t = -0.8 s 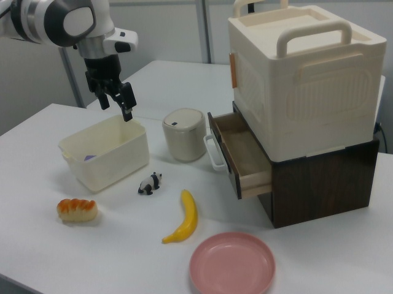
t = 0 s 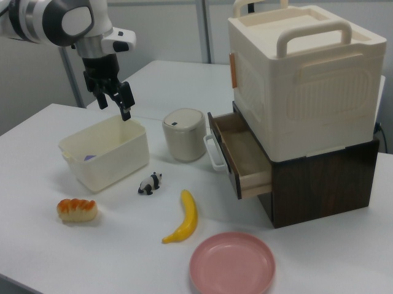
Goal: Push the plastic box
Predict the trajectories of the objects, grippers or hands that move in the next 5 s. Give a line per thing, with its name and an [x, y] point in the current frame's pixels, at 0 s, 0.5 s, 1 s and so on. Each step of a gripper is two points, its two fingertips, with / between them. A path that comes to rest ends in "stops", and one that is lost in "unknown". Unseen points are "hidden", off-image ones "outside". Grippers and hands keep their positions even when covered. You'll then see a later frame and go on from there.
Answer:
robot gripper: [104, 107]/[126, 119] [102, 109]/[126, 119] [100, 110]/[126, 118] [98, 111]/[126, 118] [102, 130]/[137, 126] [105, 142]/[138, 133] [108, 152]/[137, 140] [110, 158]/[138, 144] [112, 160]/[140, 146] [114, 162]/[142, 148] [113, 159]/[140, 144]

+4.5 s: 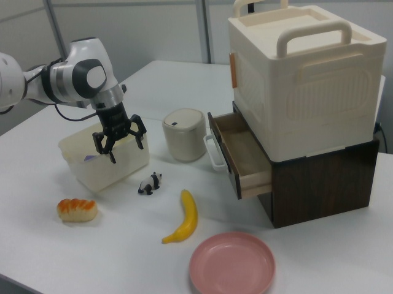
cream plastic box: [106, 153] [104, 151] [102, 149] [100, 146] [96, 143] stops
robot gripper: [114, 162]/[142, 148] [113, 159]/[140, 144] [111, 155]/[137, 140] [110, 151]/[135, 136] [103, 149]/[128, 133] [99, 140]/[126, 126] [96, 131]/[125, 120] [104, 125]/[132, 120] [116, 119]/[143, 121] [111, 118]/[137, 123] [106, 117]/[132, 124]

